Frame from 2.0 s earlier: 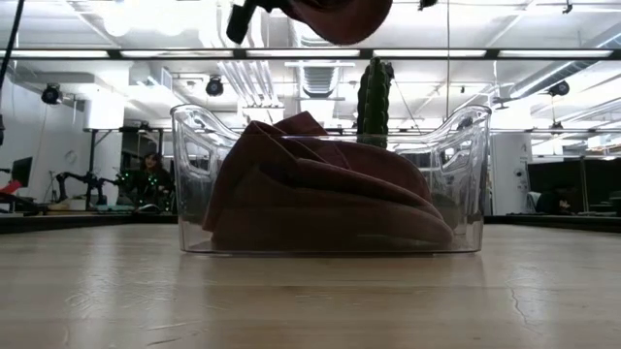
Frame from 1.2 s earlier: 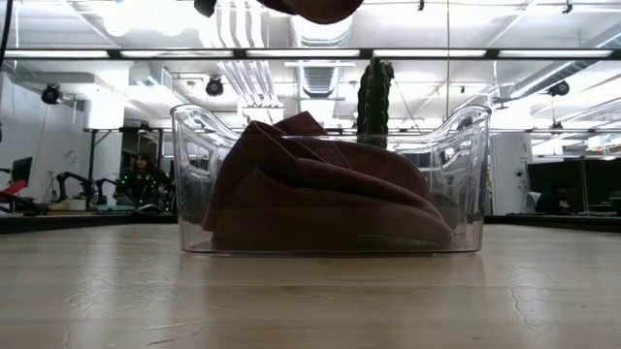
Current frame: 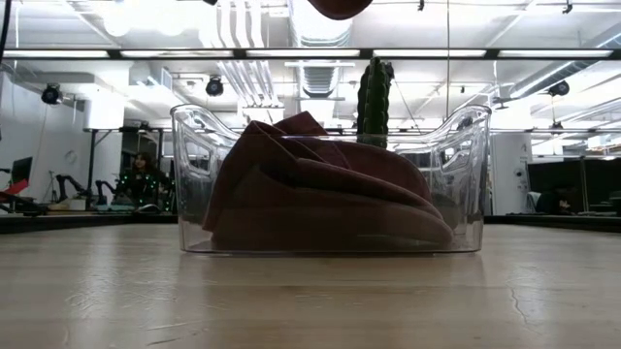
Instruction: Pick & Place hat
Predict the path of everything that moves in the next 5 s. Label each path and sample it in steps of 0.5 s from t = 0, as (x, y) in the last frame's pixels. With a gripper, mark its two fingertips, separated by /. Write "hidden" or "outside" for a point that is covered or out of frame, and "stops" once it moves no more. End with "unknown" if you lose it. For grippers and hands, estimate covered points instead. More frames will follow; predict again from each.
maroon fabric hat: (332, 0) (334, 0) (335, 0) (336, 0) (325, 0) (318, 87) (320, 100) (321, 112) (323, 123) (327, 129) (338, 134)
robot's left gripper: outside outside outside outside outside (201, 2)/outside stops
robot's right gripper: outside outside outside outside outside (331, 90)/(331, 90) (332, 97)/(331, 100) (341, 103)/(333, 118) (330, 79)/(324, 89) (321, 107)/(321, 107) (330, 132)/(330, 132)

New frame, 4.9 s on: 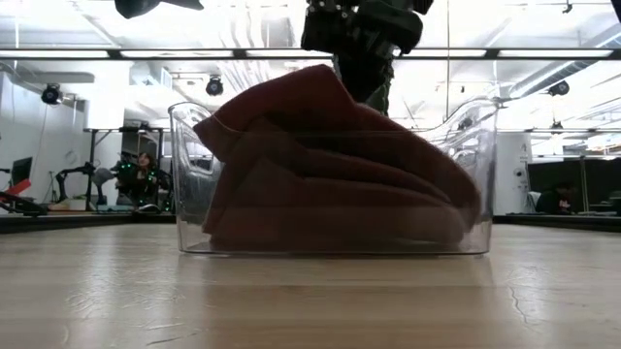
robot's left gripper: (200, 6)/outside (201, 7)/outside (201, 7)/outside (201, 7)/outside (200, 7)/outside outside (175, 3)/outside (156, 53)/(152, 36) (150, 43)/(138, 26) (149, 68)/(137, 50) (146, 66)/(133, 50)
robot's right gripper: (327, 126)/(327, 126) (328, 143)/(328, 143) (320, 157)/(320, 157) (321, 144)/(317, 146) (337, 101)/(327, 109) (395, 29)/(386, 39) (461, 1)/(455, 9) outside/(522, 7) outside outside/(522, 4) (543, 0)/(531, 10)

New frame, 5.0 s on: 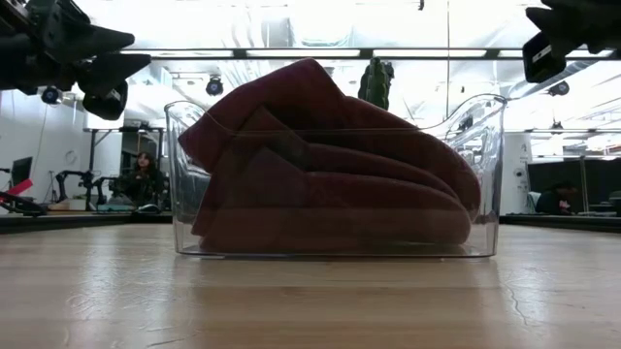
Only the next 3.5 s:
robot's left gripper: (146, 66)/(133, 50) (146, 69)/(132, 53) (145, 78)/(131, 66) (137, 77)/(123, 65) (137, 82)/(123, 70) stops
robot's right gripper: (543, 0)/(531, 10) (515, 55)/(506, 63) (515, 59)/(506, 66) stops

